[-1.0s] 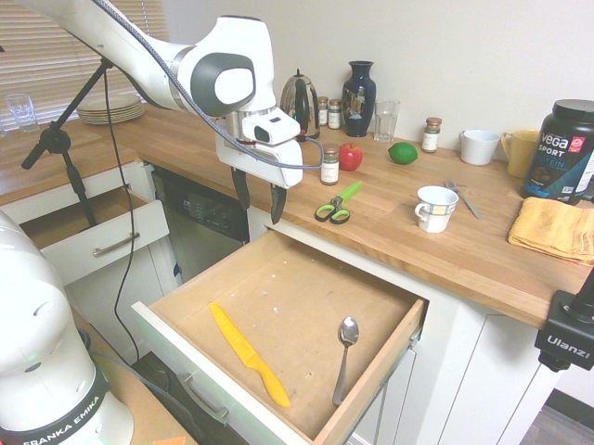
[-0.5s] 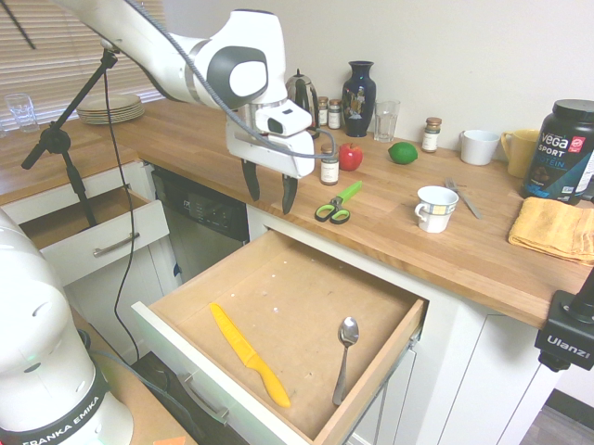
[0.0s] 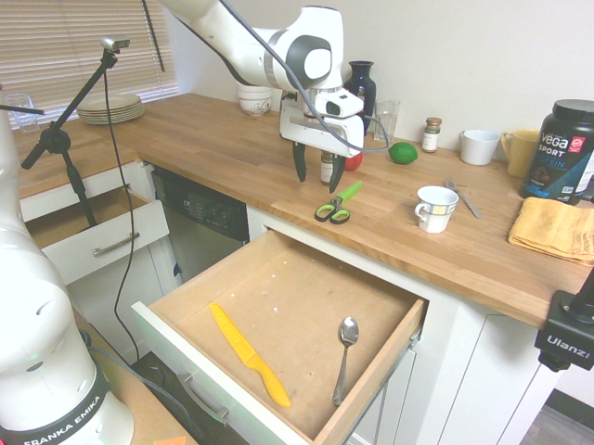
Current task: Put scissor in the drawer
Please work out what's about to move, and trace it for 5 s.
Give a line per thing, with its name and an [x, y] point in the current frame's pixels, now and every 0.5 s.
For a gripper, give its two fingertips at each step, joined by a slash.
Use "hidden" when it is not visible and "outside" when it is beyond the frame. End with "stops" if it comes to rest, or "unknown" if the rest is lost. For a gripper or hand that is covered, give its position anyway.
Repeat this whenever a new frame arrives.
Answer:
green-handled scissors: [338, 204] [338, 204] [337, 204] [337, 204] [335, 203] [335, 203] [339, 191] [343, 176] [344, 163] [336, 160] [310, 184]
gripper: [330, 189]/[304, 179] [350, 196]/[324, 186] [350, 205]/[325, 195] [350, 203]/[325, 193] [343, 203]/[328, 196] [337, 200]/[332, 198] [339, 191]/[335, 190] [344, 172]/[340, 170] [344, 159]/[340, 157] [337, 153]/[332, 152] [311, 180]/[306, 178]

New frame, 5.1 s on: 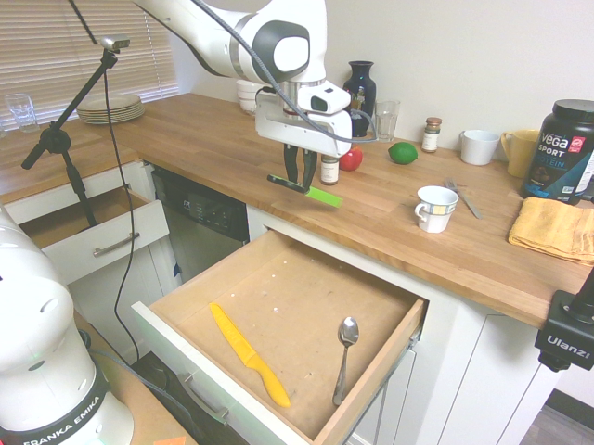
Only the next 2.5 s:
green-handled scissors: [304, 190] [288, 205] [279, 211] [274, 234] [270, 262] [266, 289]
gripper: [305, 186]/[300, 184] [289, 200]/[284, 198] [281, 206]/[276, 204] [274, 238]/[269, 235] [273, 282]/[268, 279] [269, 288]/[265, 285]

